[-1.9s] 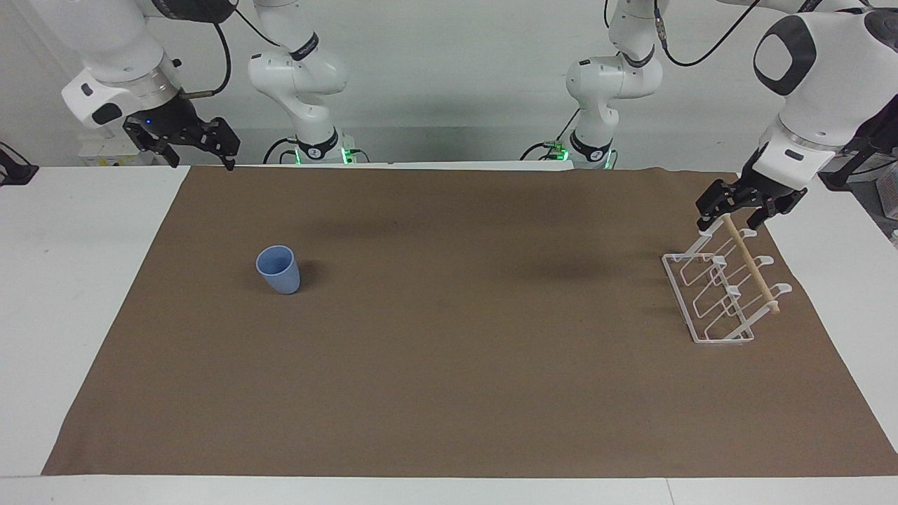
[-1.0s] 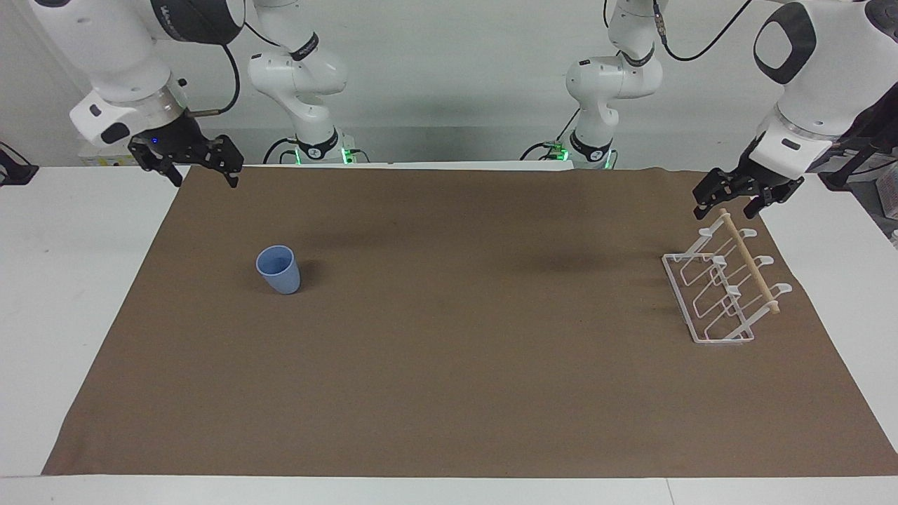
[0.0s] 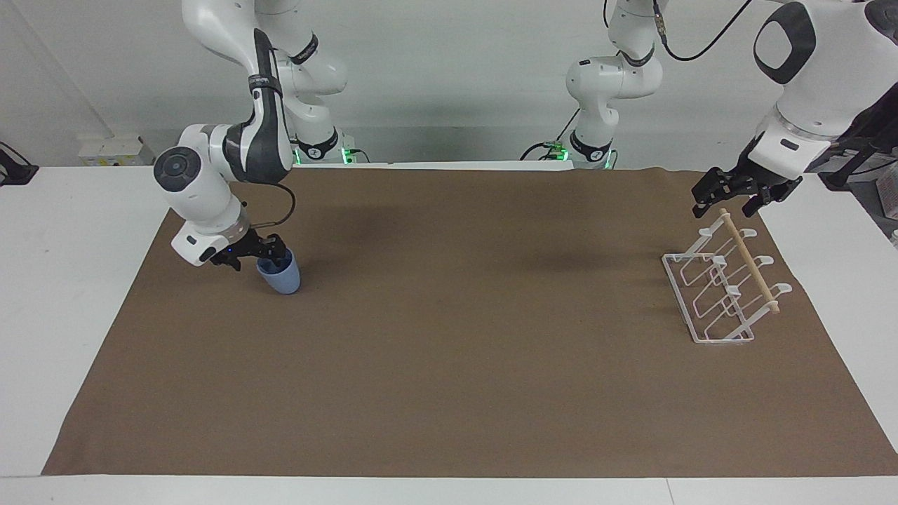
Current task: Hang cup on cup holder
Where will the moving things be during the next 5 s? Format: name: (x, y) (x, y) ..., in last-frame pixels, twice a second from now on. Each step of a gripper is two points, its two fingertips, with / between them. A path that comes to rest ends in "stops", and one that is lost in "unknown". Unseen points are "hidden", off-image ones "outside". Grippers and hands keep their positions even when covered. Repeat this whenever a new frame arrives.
blue plastic cup: (278, 269) (278, 269) (292, 262) (354, 238) (449, 209) (475, 207) (487, 208) stops
robot's left gripper: (700, 213)/(746, 212) (700, 213)/(746, 212) (700, 213)/(746, 212) (700, 213)/(746, 212) (701, 208)/(746, 205) (681, 210)/(717, 195) (590, 229)/(601, 204) (528, 228)/(530, 199) (509, 229)/(510, 199) (502, 238)/(500, 209) (498, 236)/(497, 212)
robot's right gripper: (239, 267)/(276, 262) (261, 270)/(265, 269) (275, 263)/(277, 263) (346, 237)/(348, 236) (444, 213)/(445, 212) (470, 209)/(472, 208) stops

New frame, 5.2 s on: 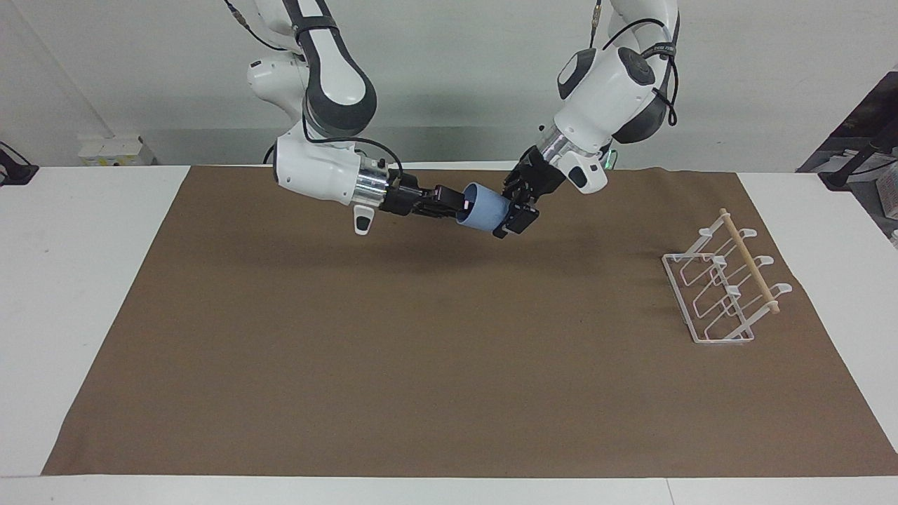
blue plastic cup: (490, 210) (535, 227) (641, 243) (729, 259) (756, 274) (760, 288) (755, 288) (739, 289) (731, 295) (720, 302) (716, 303)
robot's left gripper: (498, 235)/(496, 212) (547, 250)/(543, 225) (658, 262)/(655, 235) (766, 270)/(759, 241) (799, 288)/(797, 256) (782, 302)/(783, 269) (776, 302)/(779, 270) (757, 301)/(760, 271) (754, 306)/(759, 277) stops
robot's right gripper: (469, 214)/(479, 210) (398, 226)/(425, 215) (299, 247)/(336, 243) (206, 201)/(256, 204) (180, 171)/(232, 178) (175, 173)/(226, 180) (174, 171)/(226, 178) stops

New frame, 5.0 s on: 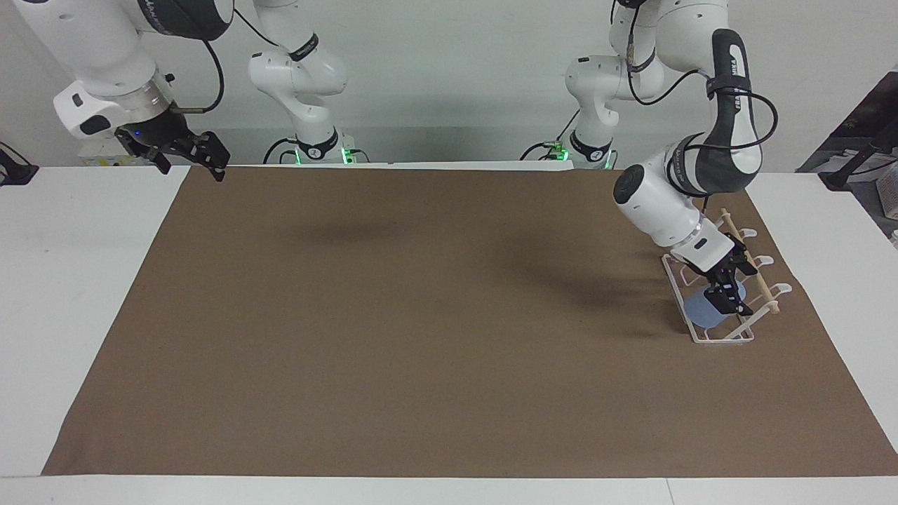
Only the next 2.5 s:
robot's left gripper: (750, 311)/(754, 274) (753, 308)/(757, 269) (730, 279)/(742, 244) (705, 250)/(742, 230) (689, 236)/(735, 232) (698, 228)/(745, 224)

